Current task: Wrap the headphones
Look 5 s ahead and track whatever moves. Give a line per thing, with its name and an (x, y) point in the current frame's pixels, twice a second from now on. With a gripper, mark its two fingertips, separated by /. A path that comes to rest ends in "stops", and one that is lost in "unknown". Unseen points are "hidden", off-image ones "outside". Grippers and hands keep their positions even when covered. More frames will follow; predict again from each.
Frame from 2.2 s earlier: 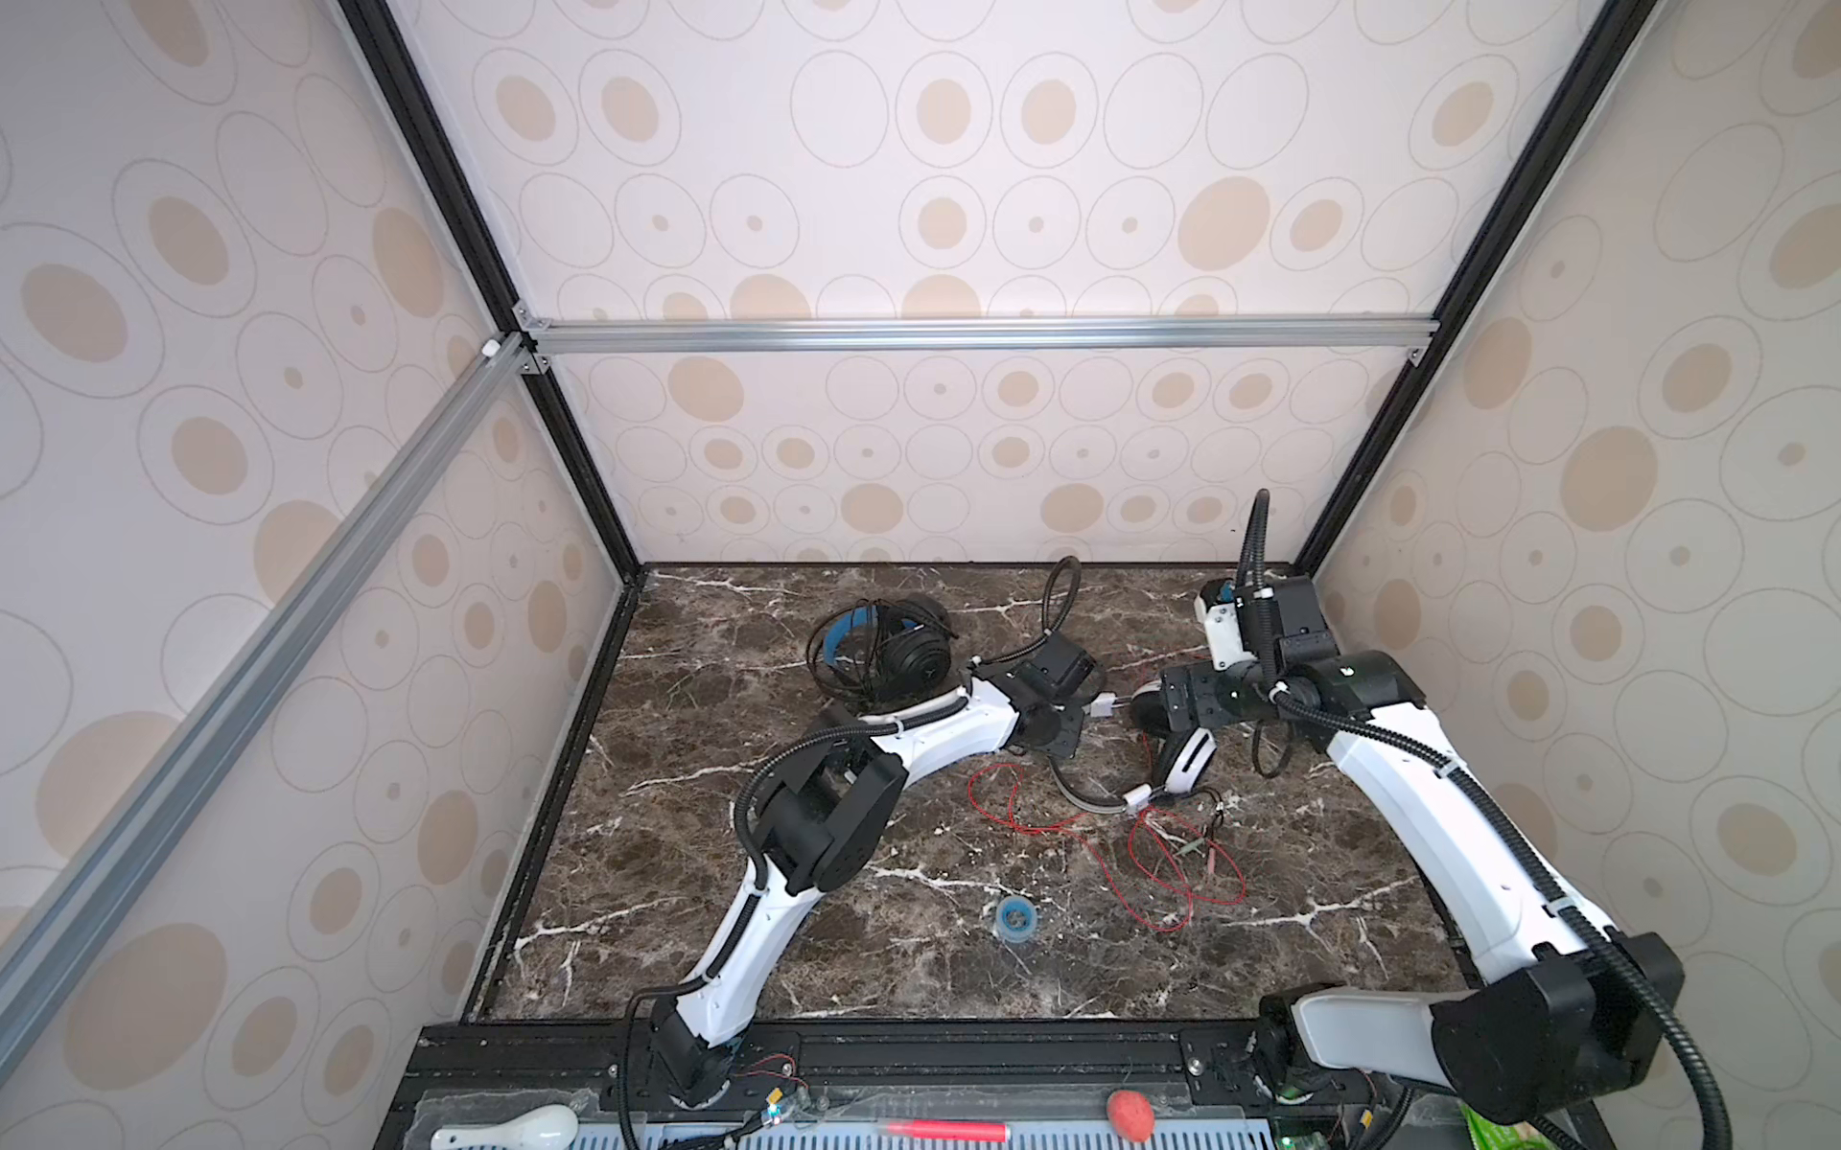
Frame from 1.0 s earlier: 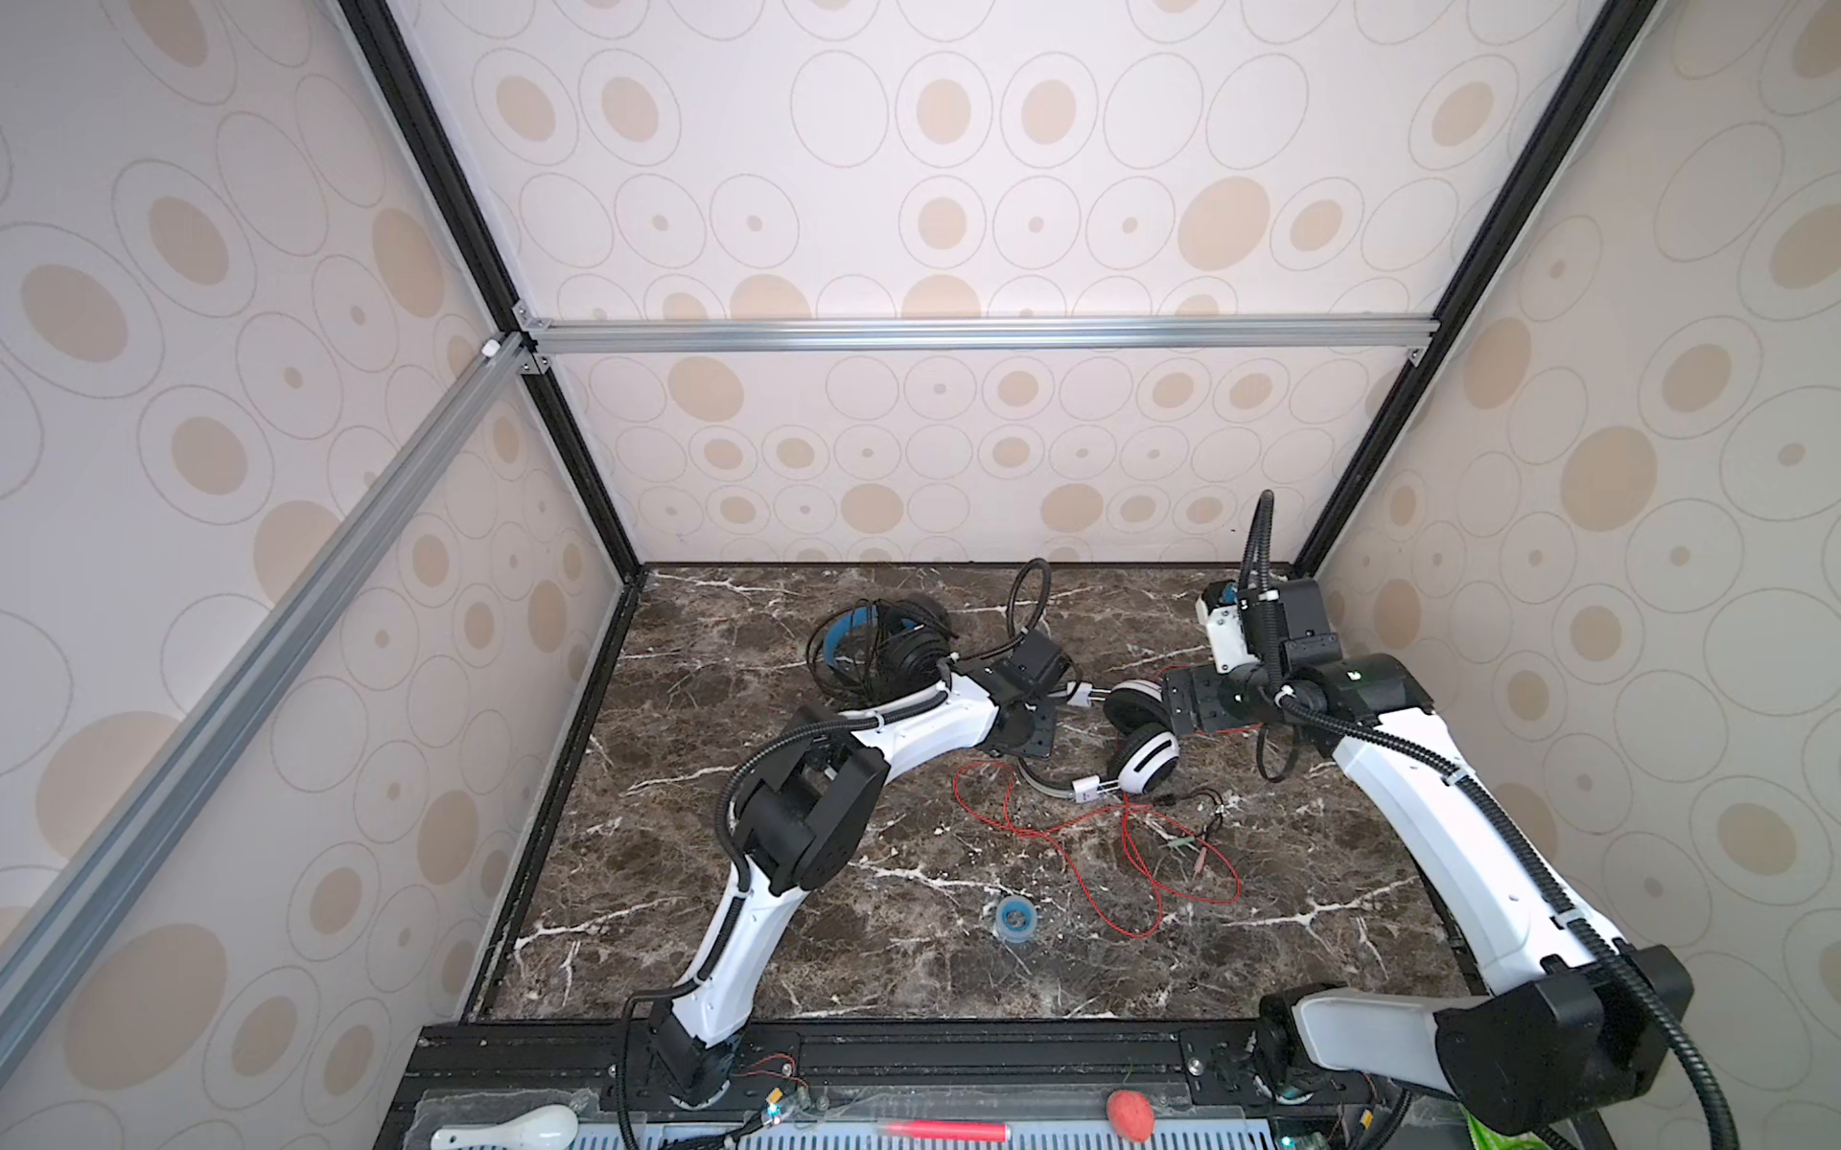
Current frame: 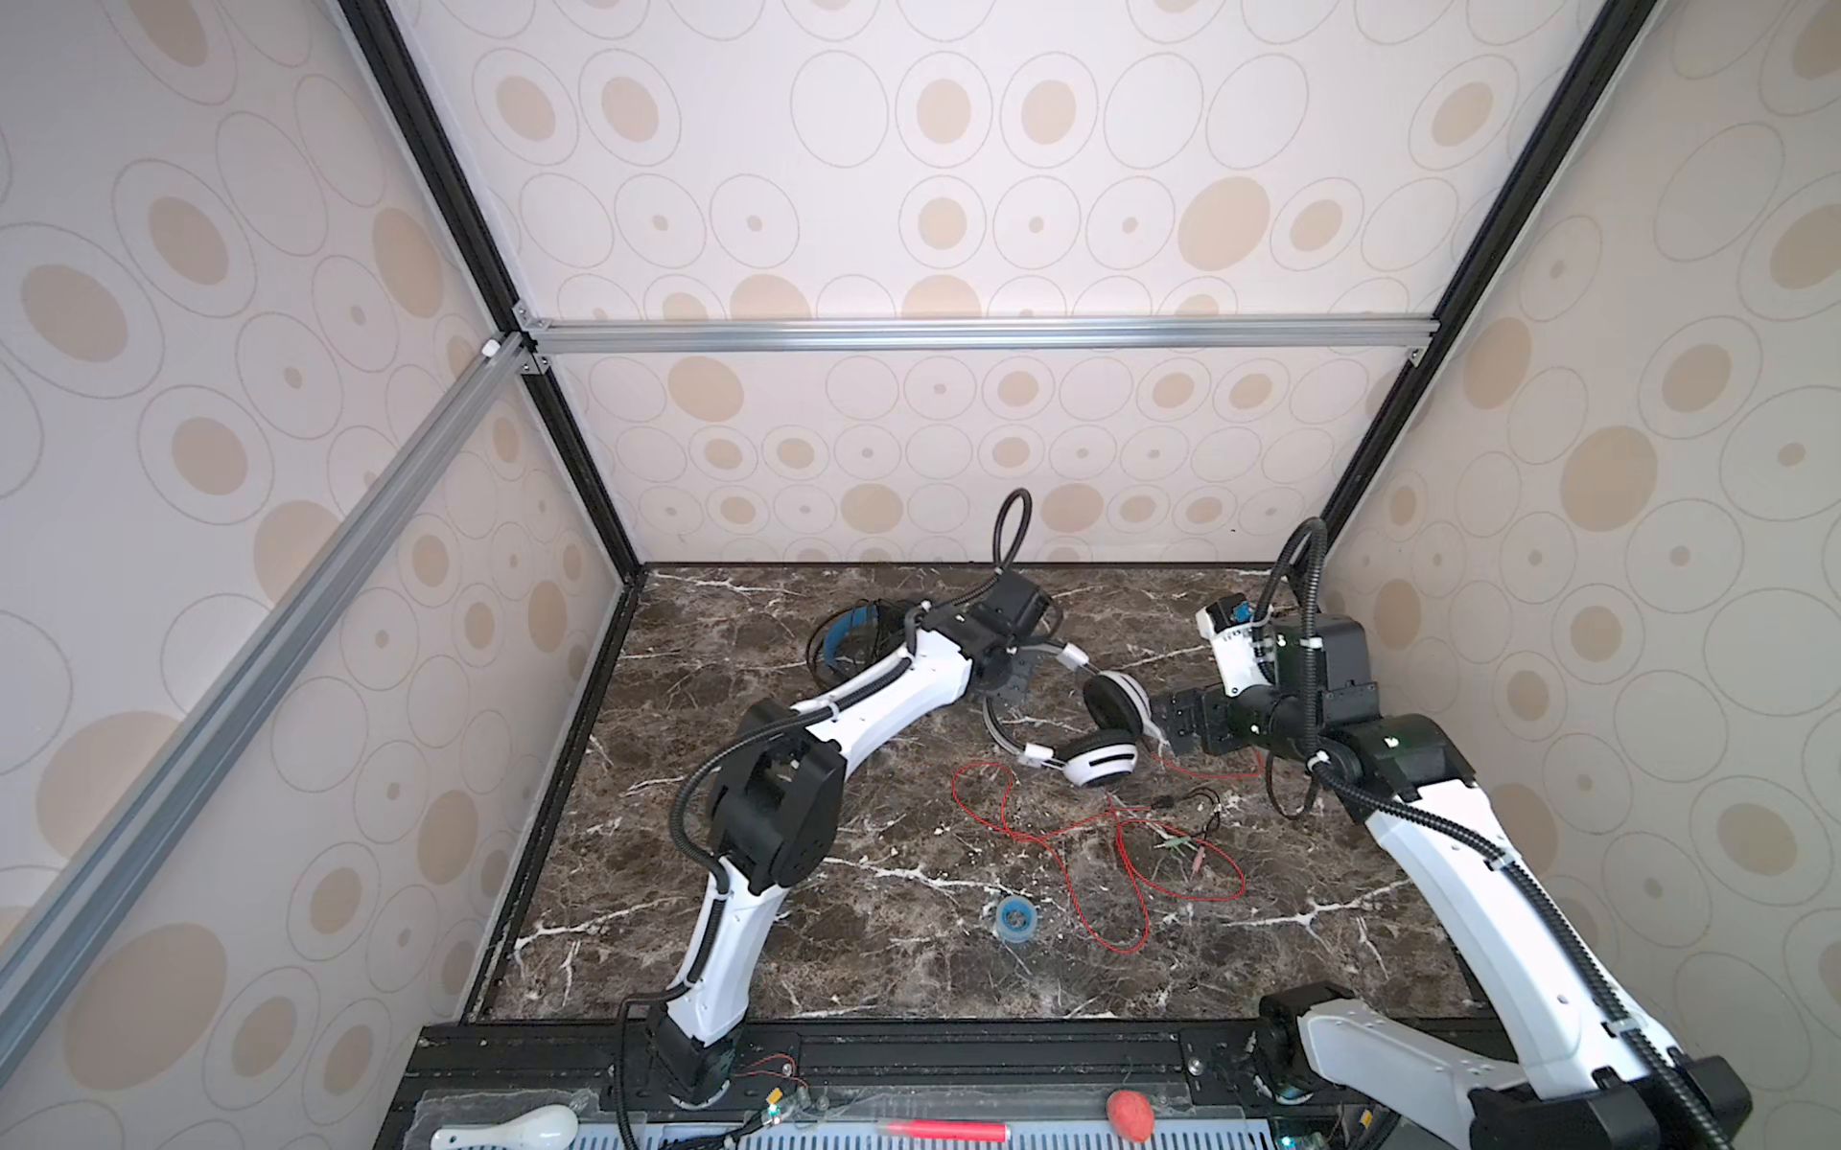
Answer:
white and black headphones: (1079, 719) (1045, 621) (1001, 587) (993, 552) (955, 514) (942, 545) (932, 580) (992, 655) (1022, 685) (1045, 695) (1060, 621)
left gripper: (984, 681)/(1001, 673) (934, 593)/(949, 580) (886, 564)/(901, 550) (872, 531)/(887, 517) (829, 494)/(843, 480) (826, 526)/(840, 511) (826, 562)/(840, 548) (881, 619)/(895, 605) (910, 643)/(924, 628) (936, 636)/(948, 619) (940, 561)/(951, 544)
right gripper: (1148, 707)/(1156, 736) (1127, 700)/(1138, 727) (1111, 693)/(1120, 709) (1102, 704)/(1111, 715) (1107, 707)/(1116, 716) (1106, 700)/(1115, 709) (1105, 692)/(1114, 701) (1065, 656)/(1074, 664) (1072, 626)/(1081, 634) (1124, 600)/(1133, 608) (1138, 641)/(1144, 652)

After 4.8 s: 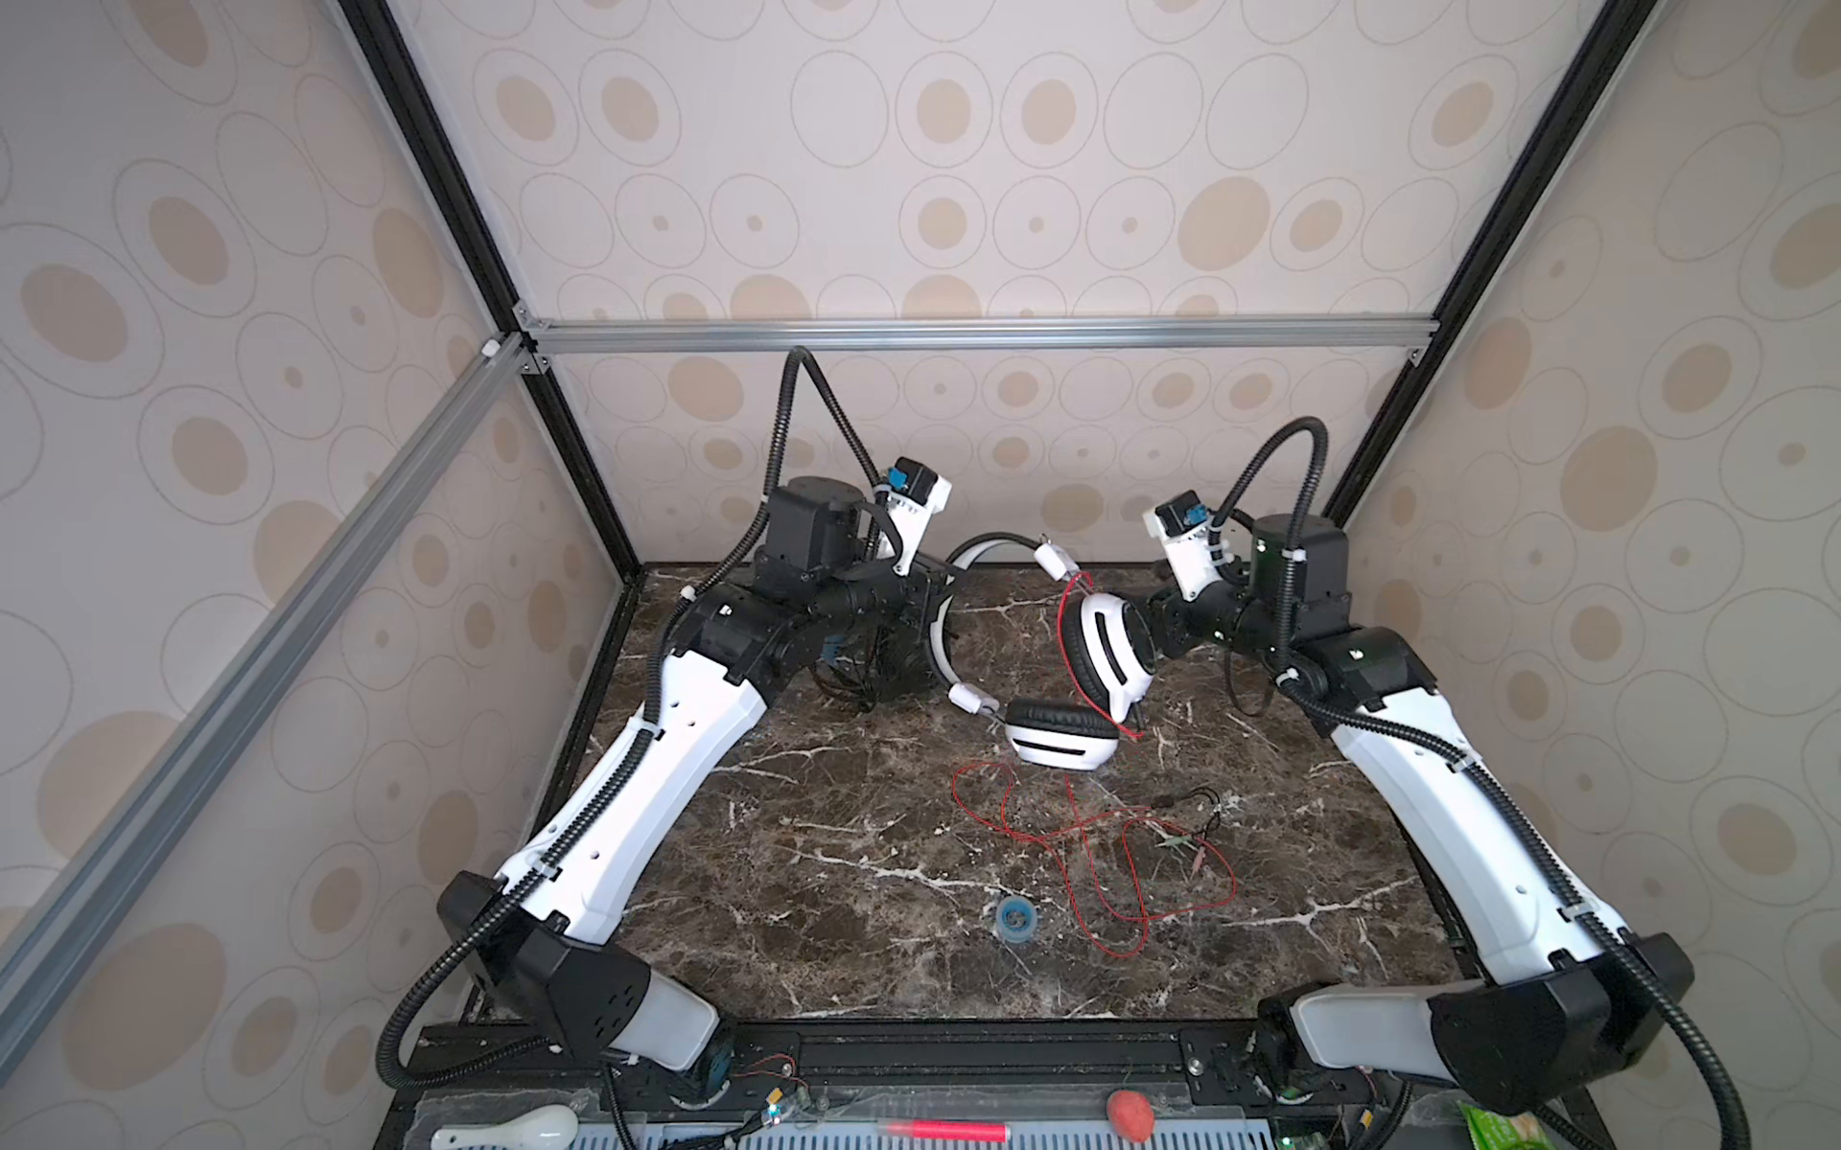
white and black headphones: (1053, 658) (1069, 577) (1076, 561) (1078, 548) (1072, 525) (1005, 481) (973, 484) (976, 556) (997, 641) (1026, 710) (1048, 711)
red headphone cable: (1093, 819) (1096, 798) (1096, 794) (1096, 792) (1096, 788) (1081, 778) (1056, 771) (1051, 784) (1067, 792) (1087, 797) (1090, 799)
left gripper: (935, 595)/(946, 578) (946, 522)/(957, 505) (949, 509)/(961, 492) (951, 502)/(961, 484) (943, 488)/(952, 471) (876, 481)/(880, 461) (856, 495)/(859, 477) (876, 561)/(884, 546) (899, 620)/(909, 605) (918, 660)/(930, 646) (933, 647)/(945, 633)
right gripper: (1133, 618)/(1139, 630) (1144, 667)/(1150, 678) (1123, 681)/(1129, 692) (1082, 707)/(1087, 717) (1056, 733)/(1062, 741) (1056, 756)/(1062, 765) (1036, 779)/(1044, 788) (1022, 745)/(1030, 753) (1051, 678)/(1060, 687) (1090, 619)/(1099, 628) (1095, 634)/(1104, 642)

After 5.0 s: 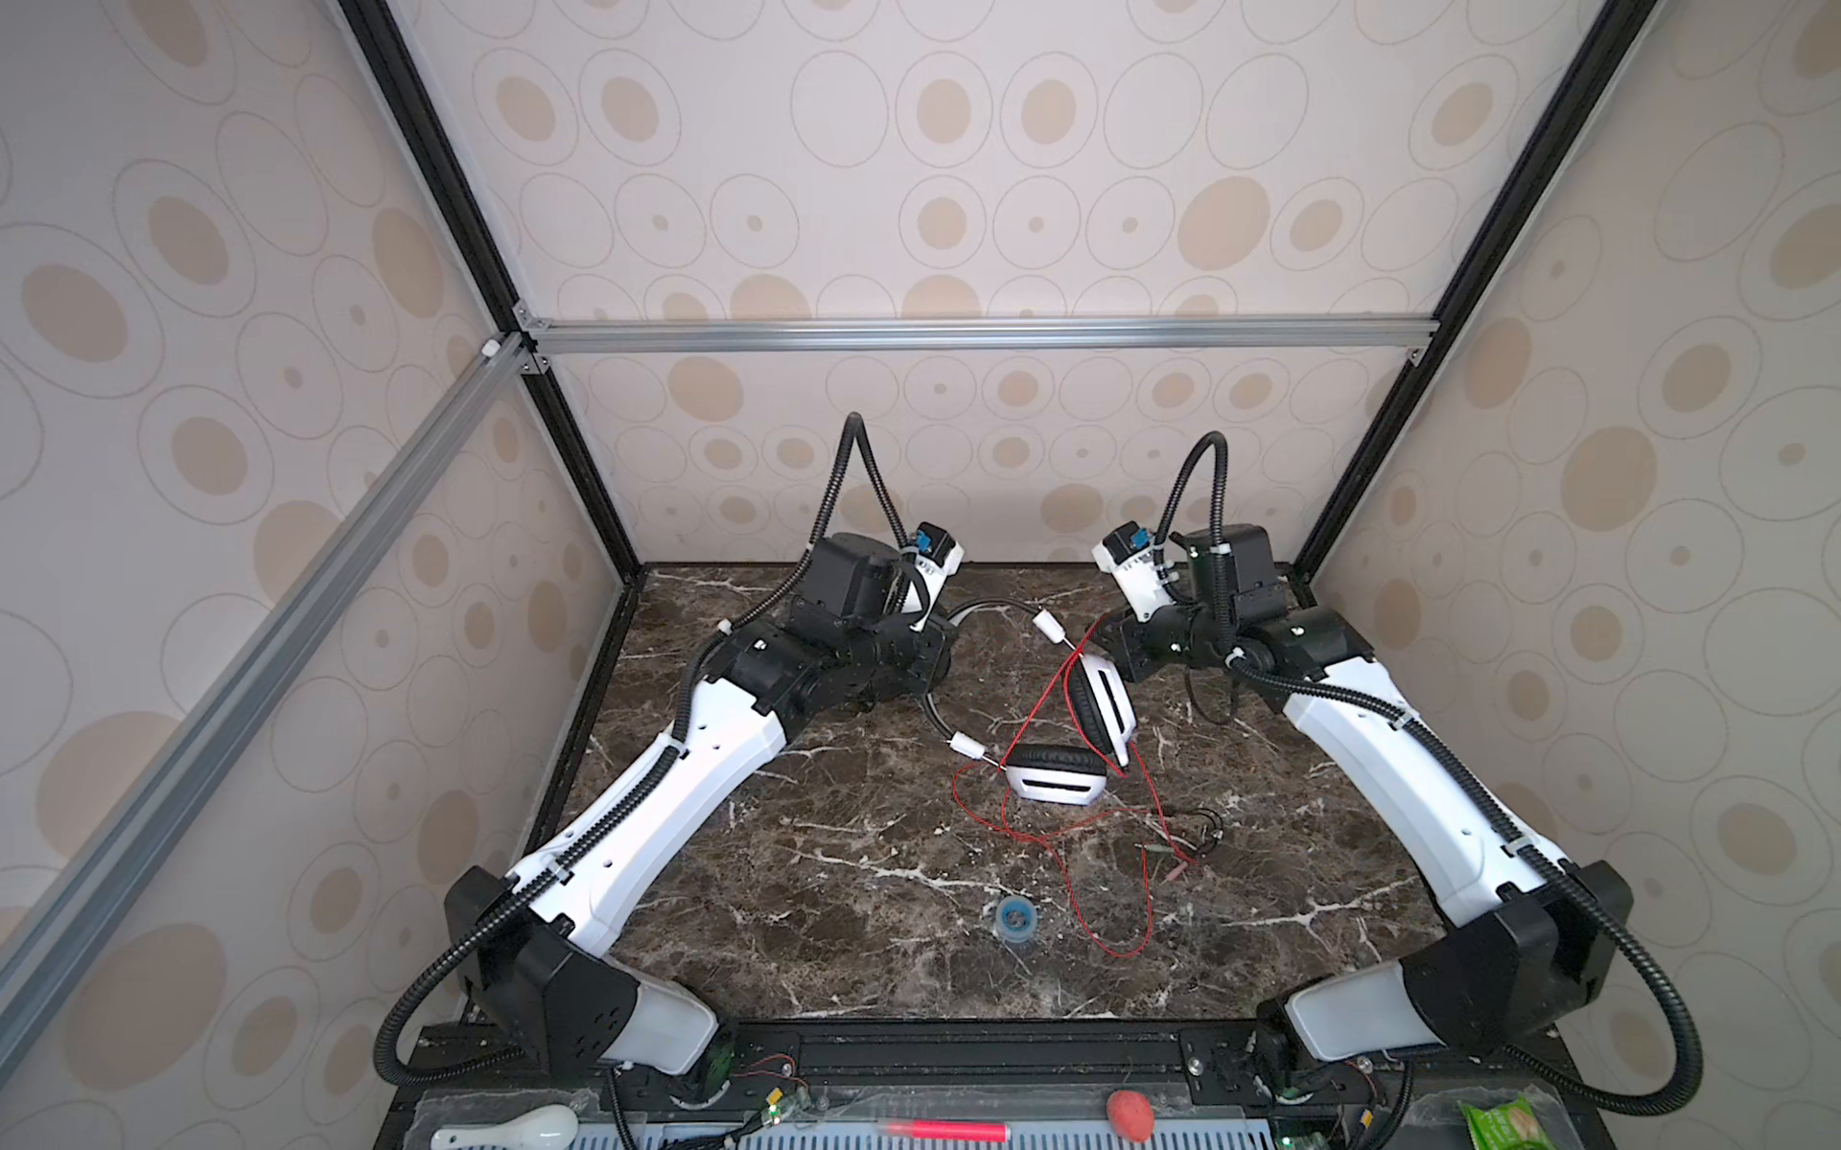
white and black headphones: (1047, 713) (1067, 678) (1086, 642) (1095, 585) (1094, 522) (1083, 473) (1062, 430) (1044, 463) (1030, 549) (1020, 637) (1024, 713)
red headphone cable: (1090, 799) (1094, 790) (1098, 781) (1094, 758) (1080, 730) (1070, 698) (1060, 670) (1050, 686) (1040, 728) (1036, 746) (1039, 747)
left gripper: (932, 650)/(944, 635) (949, 612)/(961, 596) (966, 574)/(977, 557) (969, 516)/(981, 499) (962, 465)/(971, 446) (946, 435)/(954, 415) (927, 425)/(933, 405) (928, 469)/(933, 451) (941, 547)/(949, 531) (935, 609)/(945, 594) (923, 650)/(935, 635)
right gripper: (1093, 632)/(1102, 641) (1123, 652)/(1130, 661) (1153, 672)/(1159, 680) (1132, 699)/(1137, 707) (1096, 699)/(1102, 707) (1076, 699)/(1082, 708) (1061, 724)/(1067, 733) (1055, 730)/(1062, 739) (1060, 716)/(1068, 724) (1084, 698)/(1092, 706) (1125, 670)/(1133, 678)

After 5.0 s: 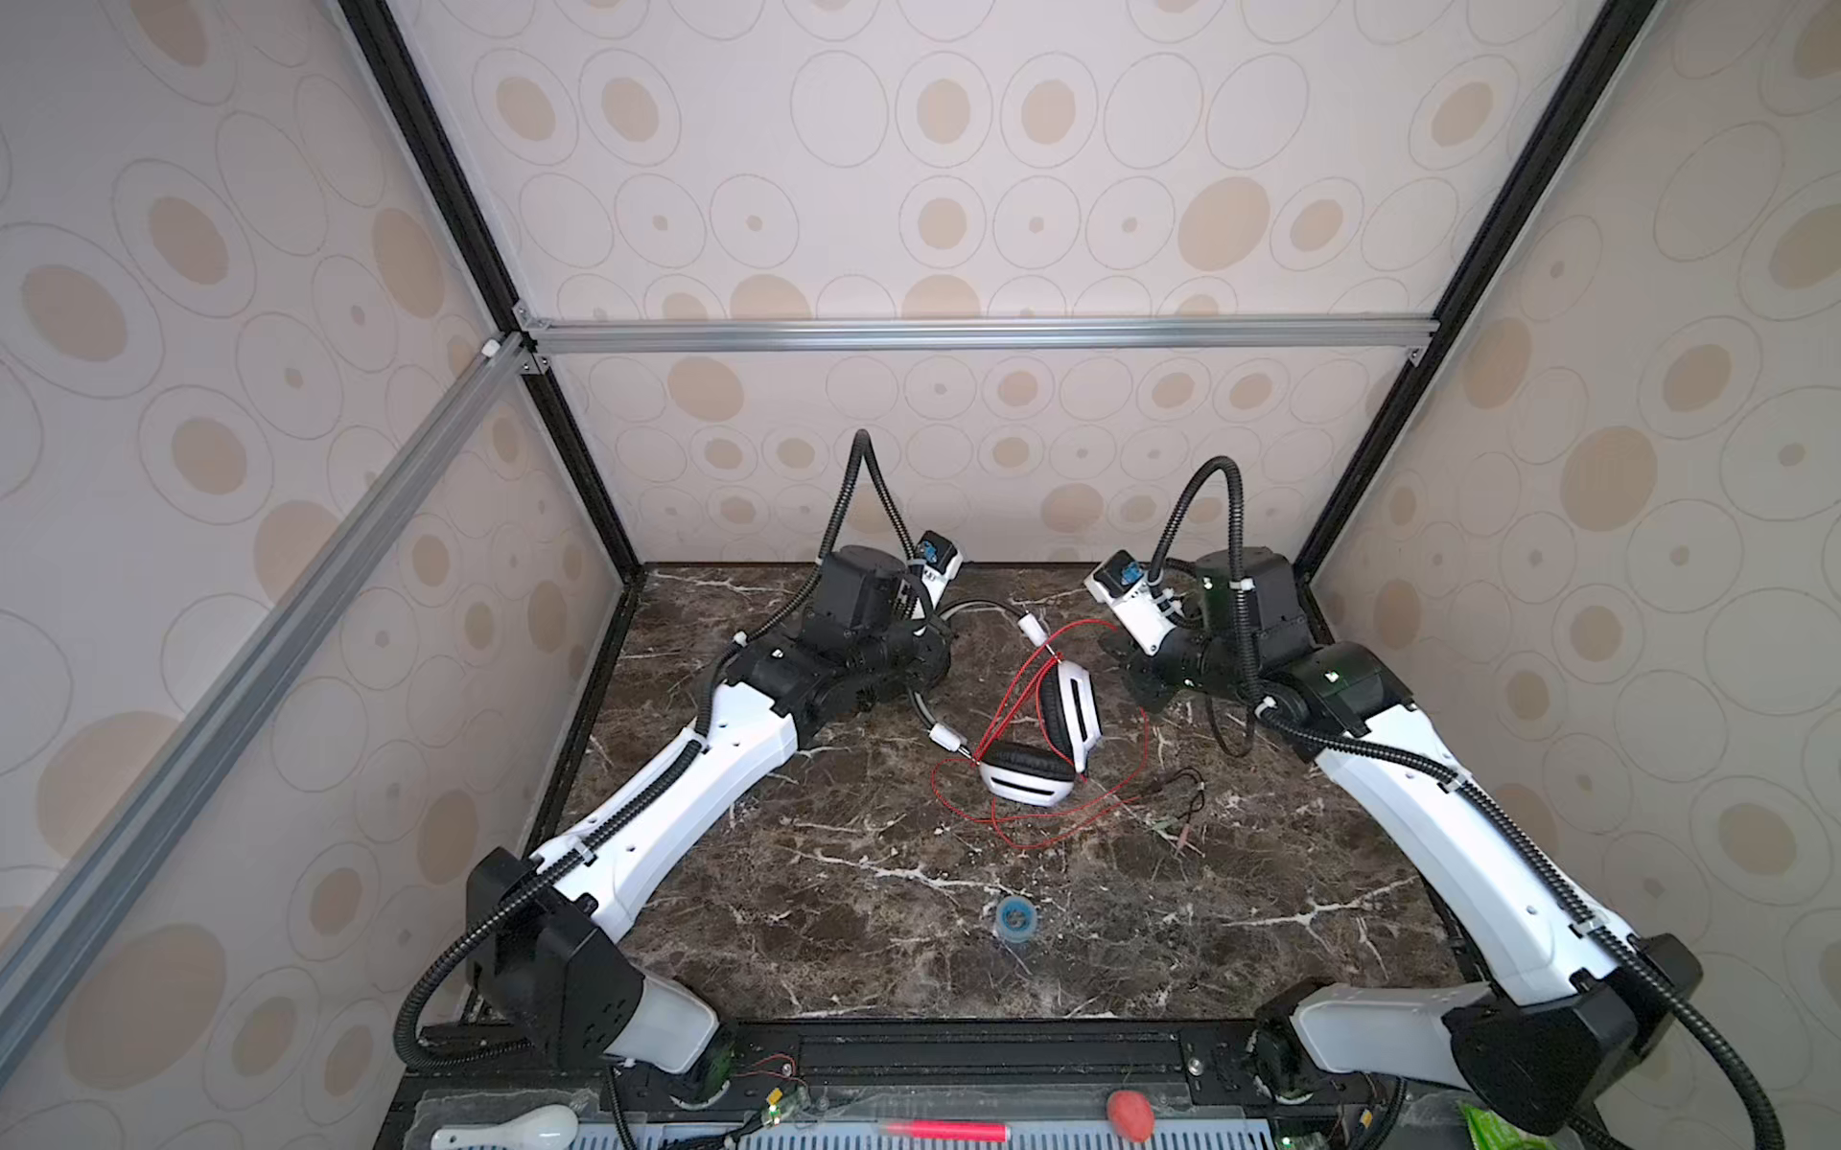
white and black headphones: (1024, 713) (1038, 695) (1061, 665) (1094, 609) (1119, 549) (1109, 514) (1095, 468) (1071, 460) (1039, 515) (1024, 632) (1037, 666)
red headphone cable: (1039, 747) (1042, 744) (1050, 733) (1068, 701) (1090, 658) (1086, 634) (1083, 603) (1069, 597) (1050, 632) (1041, 707) (1052, 715)
left gripper: (923, 650)/(935, 635) (934, 626)/(946, 612) (952, 588)/(965, 573) (977, 529)/(991, 511) (990, 477)/(1001, 457) (973, 459)/(983, 439) (962, 450)/(968, 430) (953, 469)/(957, 450) (944, 517)/(949, 500) (946, 598)/(958, 584) (948, 612)/(960, 598)
right gripper: (1125, 670)/(1133, 678) (1121, 670)/(1130, 678) (1128, 671)/(1136, 680) (1139, 674)/(1144, 683) (1102, 676)/(1108, 684) (1077, 678)/(1083, 686) (1067, 703)/(1073, 712) (1062, 735)/(1068, 743) (1050, 736)/(1059, 745) (1093, 722)/(1102, 730) (1110, 695)/(1119, 704)

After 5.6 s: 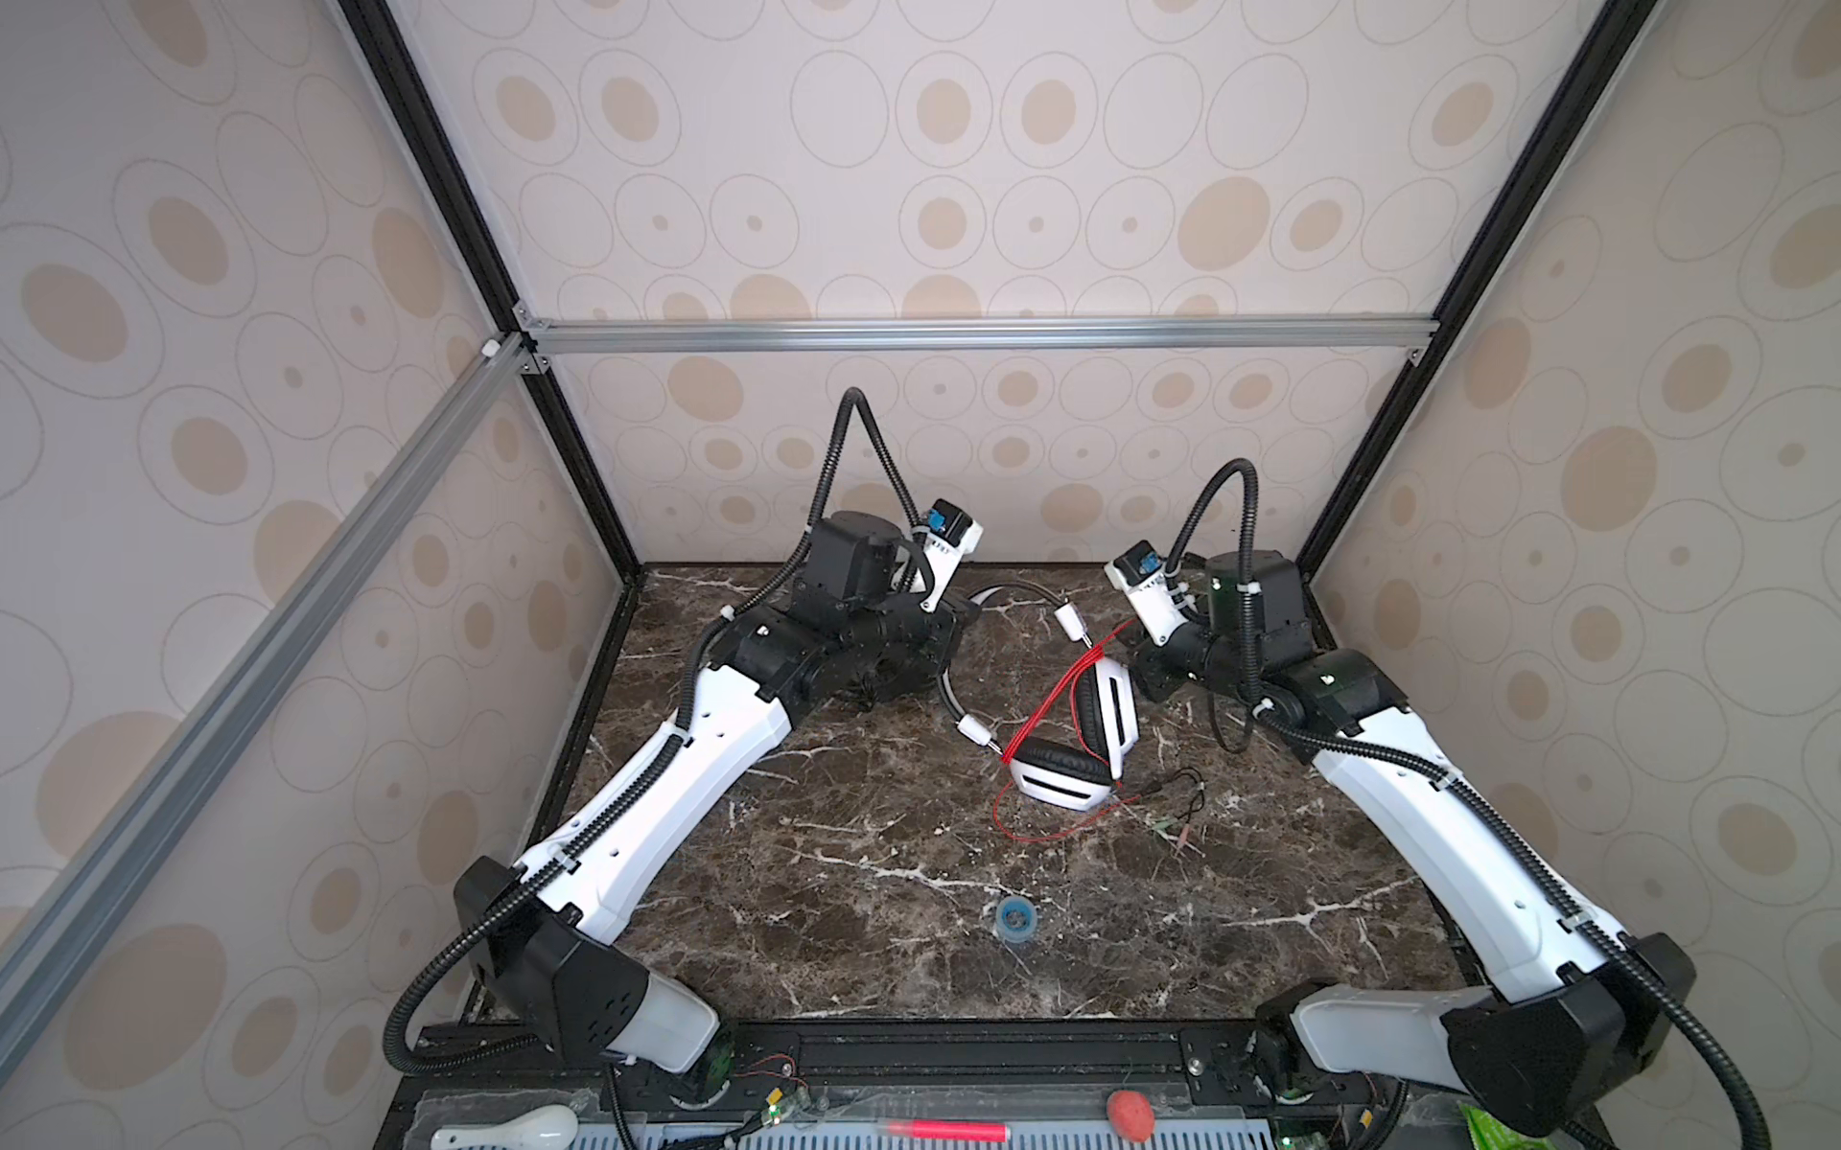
white and black headphones: (1053, 707) (1090, 643) (1118, 583) (1111, 537) (1086, 477) (1044, 441) (1030, 505) (1030, 632) (1044, 683) (1063, 715) (1098, 678)
red headphone cable: (1064, 724) (1084, 673) (1098, 624) (1093, 583) (1079, 537) (1053, 515) (1038, 562) (1036, 661) (1055, 694) (1075, 715) (1109, 680)
left gripper: (949, 630)/(964, 615) (978, 555)/(992, 537) (997, 490)/(1011, 470) (976, 466)/(989, 446) (939, 442)/(949, 422) (906, 448)/(912, 429) (925, 510)/(932, 494) (964, 601)/(975, 586) (967, 626)/(979, 612) (975, 638)/(988, 623) (999, 587)/(1013, 571)
right gripper: (1131, 664)/(1139, 673) (1150, 656)/(1157, 665) (1153, 648)/(1159, 657) (1092, 642)/(1098, 651) (1053, 655)/(1059, 664) (1048, 698)/(1053, 706) (1051, 720)/(1057, 729) (1070, 707)/(1079, 716) (1095, 680)/(1104, 689) (1125, 662)/(1134, 670) (1156, 656)/(1165, 665)

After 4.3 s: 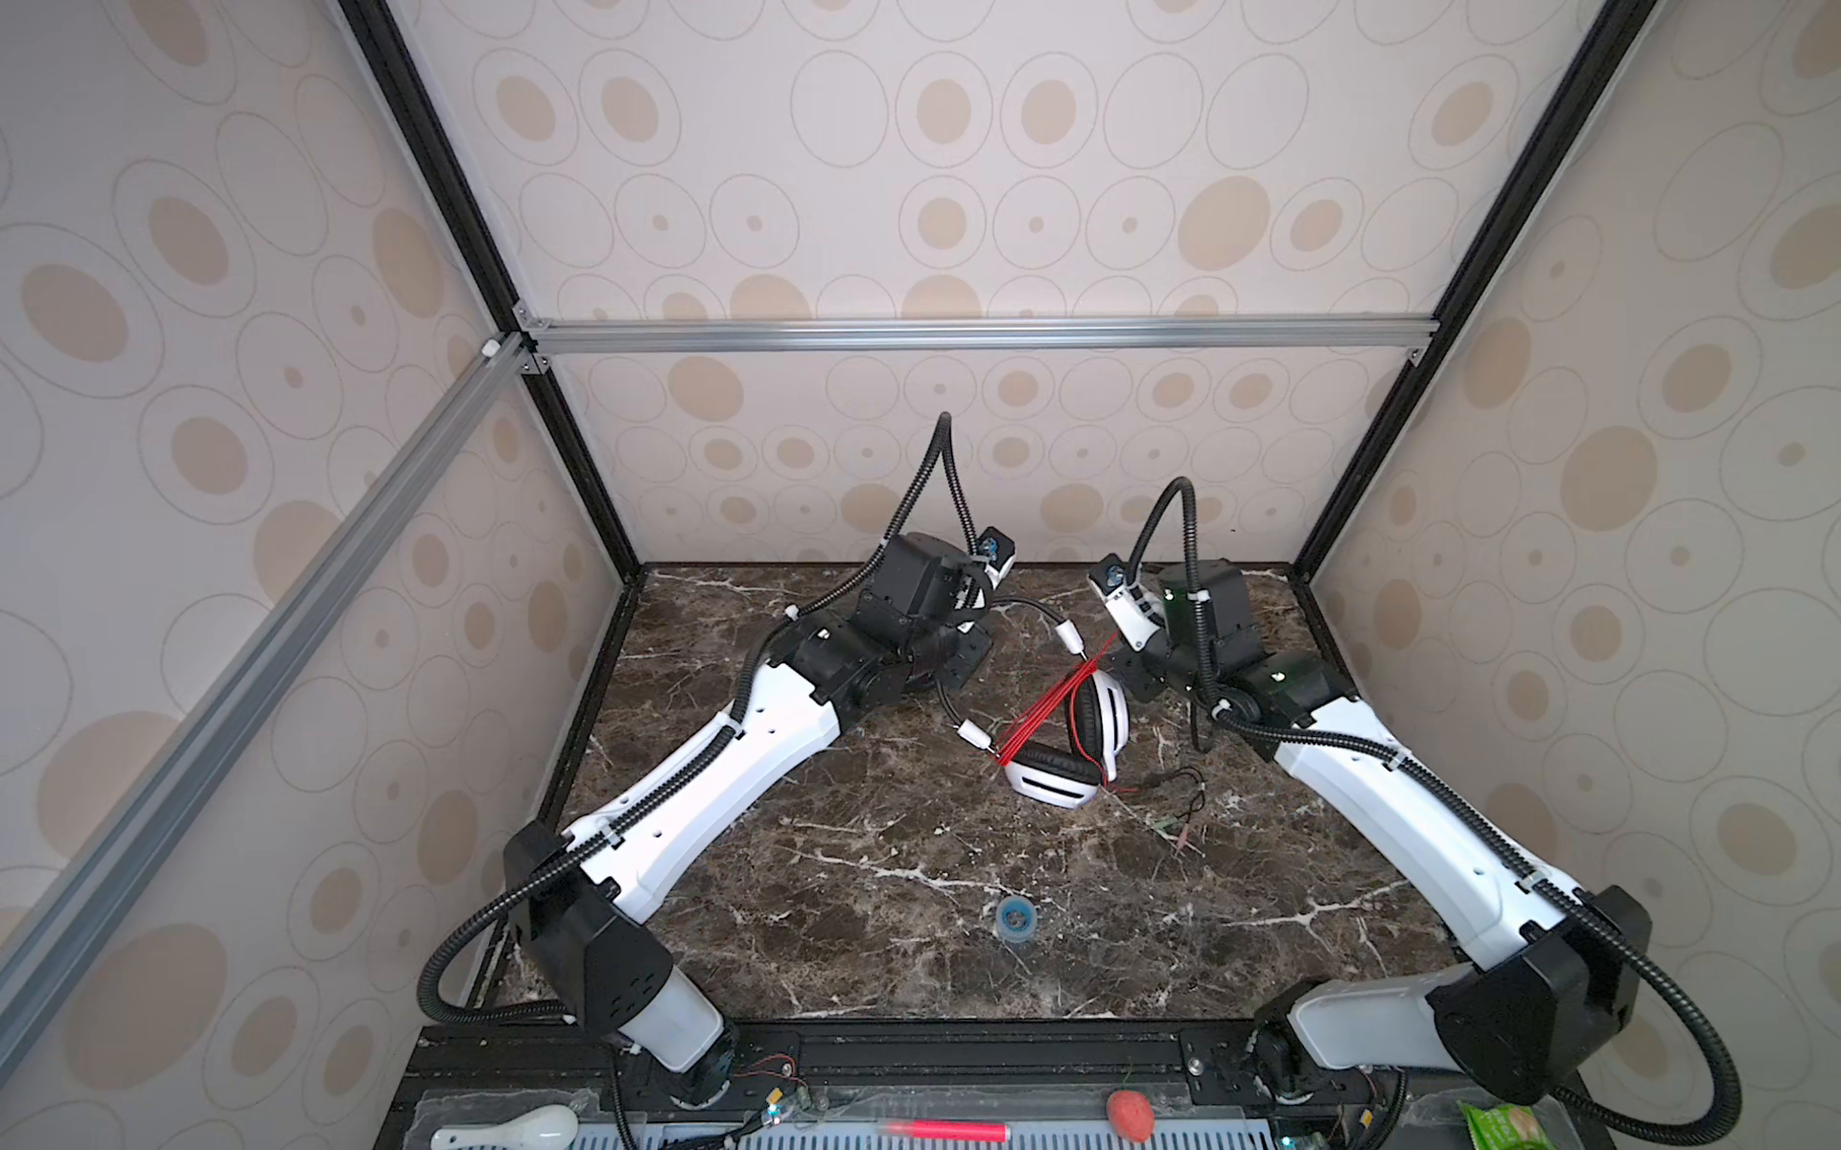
white and black headphones: (1053, 713) (1079, 719) (1108, 648) (1115, 613) (1122, 578) (1073, 586) (1039, 581) (1023, 578) (1007, 576) (990, 574) (979, 571)
red headphone cable: (1067, 713) (1087, 719) (1117, 652) (1120, 619) (1122, 586) (1070, 592) (1030, 586) (1014, 584) (998, 581) (979, 580) (968, 576)
left gripper: (969, 641)/(981, 627) (984, 632)/(998, 618) (1004, 558)/(1018, 541) (1004, 528)/(1018, 510) (1004, 497)/(1018, 480) (958, 523)/(969, 506) (923, 529)/(932, 509) (908, 533)/(916, 513) (892, 537)/(901, 517) (877, 543)/(884, 523) (867, 542)/(873, 522)
right gripper: (1110, 664)/(1119, 673) (1148, 658)/(1156, 667) (1157, 668)/(1165, 677) (1151, 695)/(1158, 703) (1145, 722)/(1151, 730) (1067, 785)/(1073, 793) (1041, 799)/(1047, 808) (1022, 789)/(1027, 797) (1002, 778)/(1008, 787) (989, 785)/(997, 793) (988, 786)/(997, 795)

